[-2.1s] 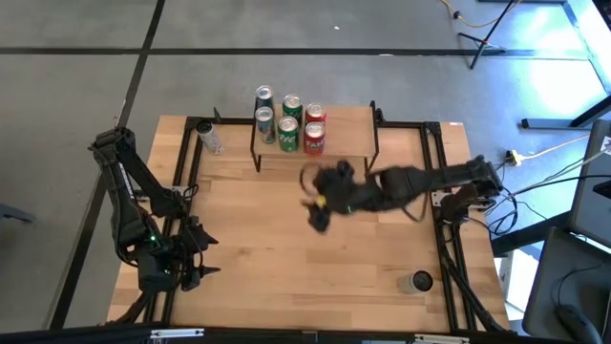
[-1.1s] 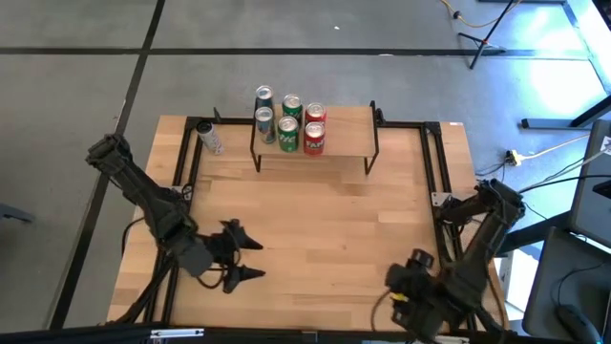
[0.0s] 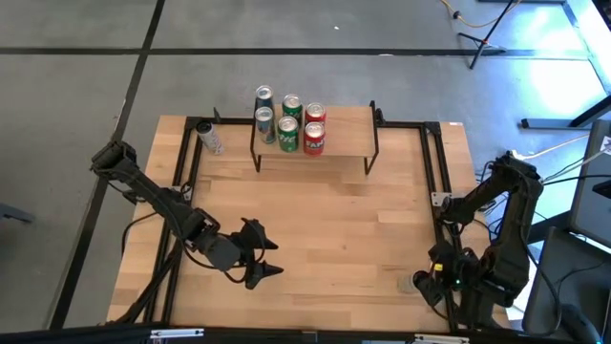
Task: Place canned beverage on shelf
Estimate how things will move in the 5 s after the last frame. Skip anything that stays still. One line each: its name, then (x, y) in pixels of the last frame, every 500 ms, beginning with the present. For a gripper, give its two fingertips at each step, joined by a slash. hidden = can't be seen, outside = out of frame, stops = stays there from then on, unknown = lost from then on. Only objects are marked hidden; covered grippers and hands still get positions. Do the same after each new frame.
white can with black lid: (414, 283) (414, 283) hidden hidden hidden hidden (368, 232) stops
robot's right gripper: (421, 281)/(435, 271) (413, 282)/(431, 270) (411, 287)/(432, 273) (408, 288)/(422, 279) (394, 278)/(405, 270) (368, 244)/(379, 235) (364, 238)/(377, 227) (364, 237)/(378, 224) (378, 248)/(390, 233) (384, 264)/(396, 247) (374, 267)/(387, 247)

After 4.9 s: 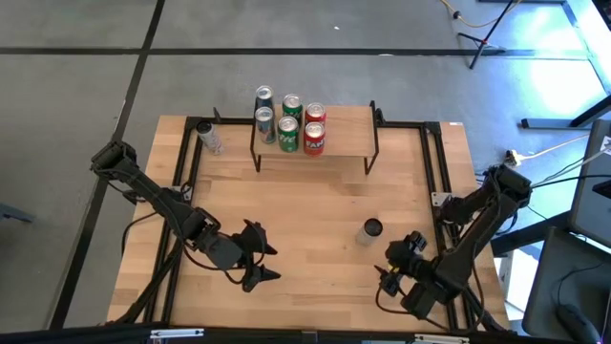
white can with black lid: (368, 232) (368, 232) (368, 232) (368, 232) (363, 218) (349, 173) hidden hidden hidden hidden hidden
robot's left gripper: (277, 254)/(280, 275) (277, 254)/(280, 275) (276, 256)/(279, 277) (278, 253)/(281, 273) (269, 239)/(268, 260) (248, 202)/(246, 224) (240, 185)/(243, 206) stops
robot's right gripper: (375, 266)/(390, 245) (365, 268)/(377, 249) (366, 247)/(379, 232) (359, 237)/(372, 223) (355, 227)/(365, 218) (342, 163)/(355, 156) (343, 116)/(357, 113) (333, 112)/(347, 110) (332, 113)/(346, 110) (335, 111)/(349, 108) (344, 111)/(358, 108)

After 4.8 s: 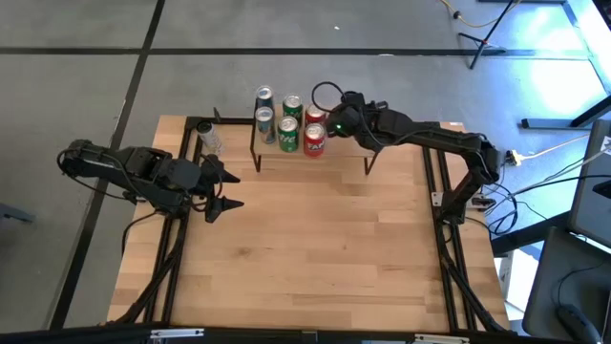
robot's left gripper: (240, 182)/(243, 203) (240, 182)/(244, 203) (240, 182)/(244, 203) (240, 182)/(244, 203) (236, 170)/(245, 188) (221, 147)/(238, 156) (192, 146)/(213, 148) (195, 136)/(216, 135) (191, 133)/(212, 133) (195, 133)/(215, 131) (197, 134)/(211, 132)
robot's right gripper: (343, 110)/(357, 107) (340, 113)/(354, 111) (338, 113)/(354, 111) (336, 107)/(358, 103) (357, 114)/(377, 102) (375, 114)/(394, 99) (371, 131)/(384, 114) (365, 130)/(378, 113) stops

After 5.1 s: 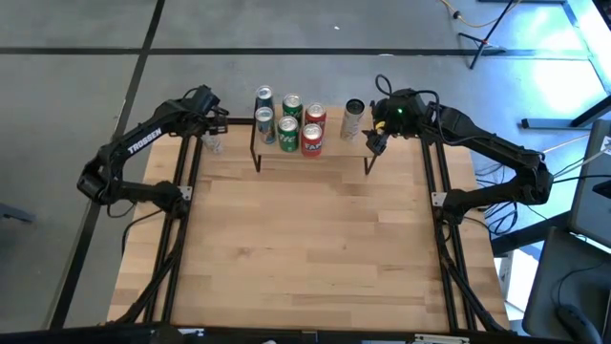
white can with black lid: (210, 137) (207, 155) (211, 172) (228, 187) (249, 196) (256, 199) (264, 202) (276, 216) (280, 220) stops
robot's left gripper: (198, 134)/(211, 133) (203, 139)/(215, 139) (203, 160)/(214, 164) (219, 174)/(228, 181) (239, 184)/(245, 193) (245, 185)/(252, 194) (254, 189)/(260, 198) (268, 202)/(274, 212) (271, 205)/(279, 219) (272, 206)/(280, 222) (250, 205)/(256, 222)
robot's right gripper: (363, 130)/(376, 113) (362, 129)/(375, 112) (359, 140)/(370, 125) (355, 162)/(367, 145) (371, 123)/(383, 116) (355, 118)/(358, 116) (352, 142)/(355, 140) (323, 197)/(325, 193) (315, 210)/(319, 201) (310, 222)/(318, 204) (302, 238)/(310, 220)

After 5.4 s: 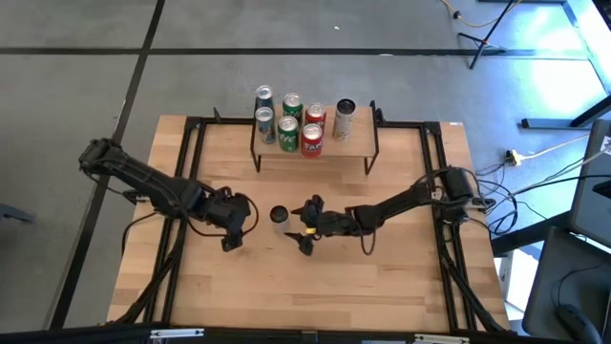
white can with black lid: (280, 221) (279, 223) (288, 213) (315, 176) (337, 144) (339, 135) stops
robot's left gripper: (241, 215)/(245, 233) (238, 221)/(242, 239) (236, 228)/(239, 246) (237, 227)/(239, 245) (237, 227)/(239, 245) (237, 227)/(239, 245) (237, 227)/(239, 245) (237, 227)/(239, 245) (241, 226)/(244, 244) (260, 230)/(261, 248) (261, 229)/(262, 247)
robot's right gripper: (285, 234)/(291, 215) (272, 233)/(277, 213) (275, 225)/(278, 212) (311, 179)/(314, 166) (330, 146)/(336, 136) (330, 138)/(336, 128) (330, 139)/(341, 123) (336, 134)/(349, 117) (345, 143)/(354, 126) (310, 183)/(317, 163) (301, 171)/(313, 153)

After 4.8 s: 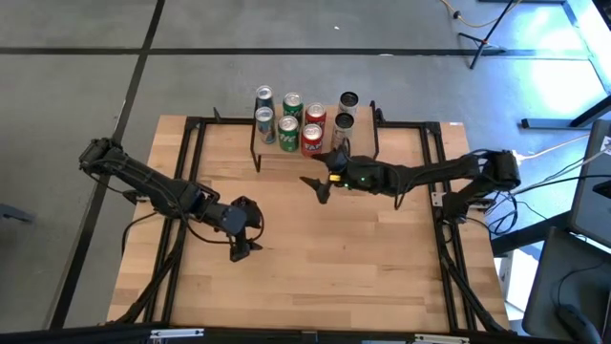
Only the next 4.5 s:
robot's left gripper: (260, 229)/(262, 247) (261, 228)/(262, 246) (271, 226)/(270, 239) (252, 199)/(252, 199) (232, 173)/(232, 173) (229, 202)/(229, 202) (230, 196)/(230, 197) (231, 210)/(231, 210) (237, 216)/(237, 216) (237, 215)/(237, 216)
robot's right gripper: (300, 176)/(311, 157) (303, 165)/(315, 147) (305, 194)/(310, 174) (344, 185)/(344, 185) (360, 190)/(360, 188) (369, 200)/(368, 198) (385, 191)/(384, 190) (385, 194)/(385, 193) (380, 201)/(380, 199) (379, 205)/(379, 204)

